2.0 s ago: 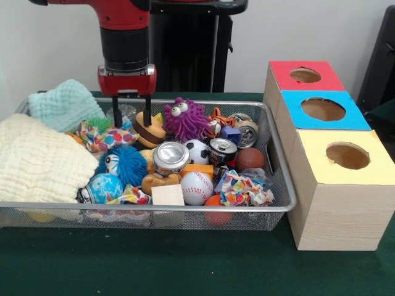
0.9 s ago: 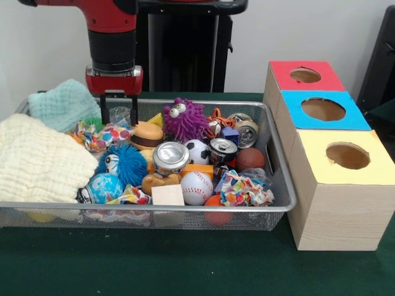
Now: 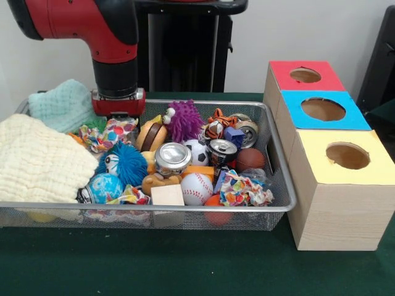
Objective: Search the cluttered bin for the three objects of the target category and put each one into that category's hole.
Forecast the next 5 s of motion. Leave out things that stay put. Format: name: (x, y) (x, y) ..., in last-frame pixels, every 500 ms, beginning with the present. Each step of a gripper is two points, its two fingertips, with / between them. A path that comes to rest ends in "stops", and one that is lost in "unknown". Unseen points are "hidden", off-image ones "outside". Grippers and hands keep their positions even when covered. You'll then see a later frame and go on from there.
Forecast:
crushed plastic bottle with blue label: (123, 131) (124, 131) (126, 122) (123, 92) (130, 72) (186, 71) (241, 70) (270, 68) (284, 72) (286, 74) (286, 73)
crumpled polka-dot paper: (107, 134) (108, 134) (107, 134) (116, 137) (120, 136) stops
gripper: (132, 142)/(118, 143) (132, 141)/(121, 142) (131, 128)/(119, 128) (123, 95)/(110, 94) (138, 84)/(124, 83) (202, 88)/(189, 87) (245, 82)/(232, 82) (269, 80)/(256, 79) (281, 85)/(269, 85) stops

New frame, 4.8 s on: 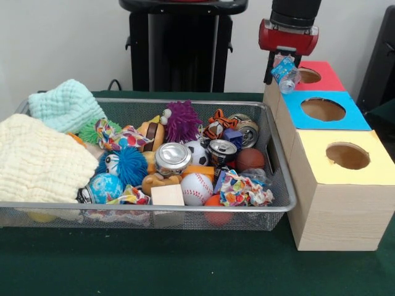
crushed plastic bottle with blue label: (286, 73) (287, 73) (289, 73) (293, 64) (295, 65) (293, 75) (291, 80) (294, 81) (306, 93) (311, 99) (313, 99)
gripper: (281, 85)/(269, 83) (281, 84)/(269, 83) (284, 85)/(272, 83) (288, 75)/(276, 73) (289, 77)/(277, 75) (287, 88)/(275, 85) (286, 90)/(274, 88) (287, 90)/(275, 88) (300, 101)/(287, 99) (308, 109)/(294, 108) (309, 109)/(295, 108)

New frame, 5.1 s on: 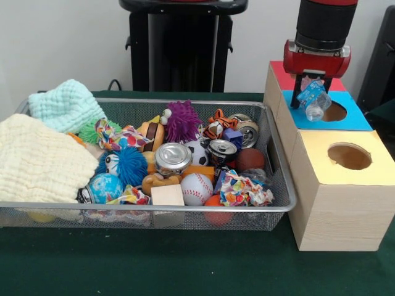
crushed plastic bottle with blue label: (314, 99) (317, 99) (318, 99) (320, 99) (332, 100) (349, 102) (346, 102) (348, 97) (356, 88) (364, 81) (355, 78)
gripper: (310, 109)/(296, 108) (311, 109)/(298, 107) (312, 109)/(299, 108) (313, 110)/(300, 108) (326, 112)/(312, 110) (342, 114)/(329, 112) (338, 114)/(325, 112) (338, 111)/(324, 109) (349, 102)/(334, 101) (356, 95)/(342, 94) (349, 92)/(335, 91)

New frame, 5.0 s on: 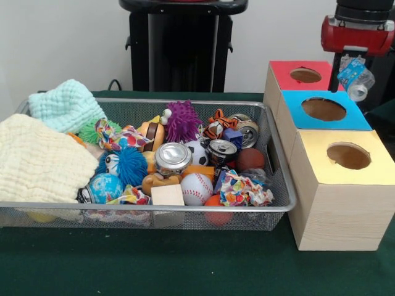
crushed plastic bottle with blue label: (355, 78) (335, 79) (324, 80) (322, 81) (322, 83) (323, 86) (324, 88) (323, 90) (322, 94) (324, 97) (330, 99)
gripper: (349, 92)/(335, 91) (329, 93)/(314, 91) (319, 93)/(305, 91) (316, 93)/(303, 91) (315, 95)/(302, 93) (316, 97)/(303, 95) (317, 99)/(304, 97) (322, 101)/(300, 98) (324, 101)/(302, 98) (331, 94)/(308, 91) (339, 85)/(315, 82)

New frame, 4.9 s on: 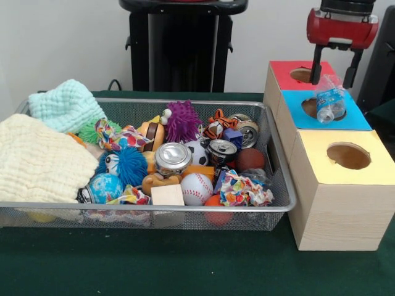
crushed plastic bottle with blue label: (330, 99) (331, 99) (331, 99) (331, 99) (331, 99) (331, 99) (331, 99) (341, 97) (327, 106) hidden hidden
gripper: (337, 87)/(314, 84) (342, 79)/(317, 76) (334, 75)/(325, 74) (330, 75)/(330, 75) (327, 78)/(327, 78) (315, 85)/(315, 85) (310, 89)/(310, 89) (319, 86)/(319, 86) (329, 81)/(329, 81) stops

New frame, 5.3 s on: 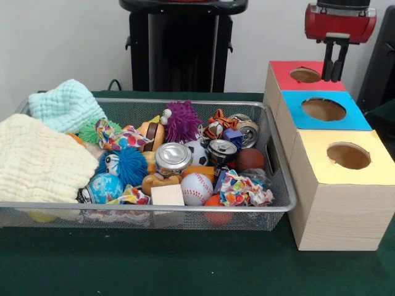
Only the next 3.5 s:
gripper: (325, 79)/(325, 79) (296, 71)/(296, 71) (285, 73)/(260, 69) (254, 77)/(230, 72) (219, 97)/(195, 90) (215, 122)/(191, 115) (227, 138)/(203, 131) (233, 152)/(208, 148)

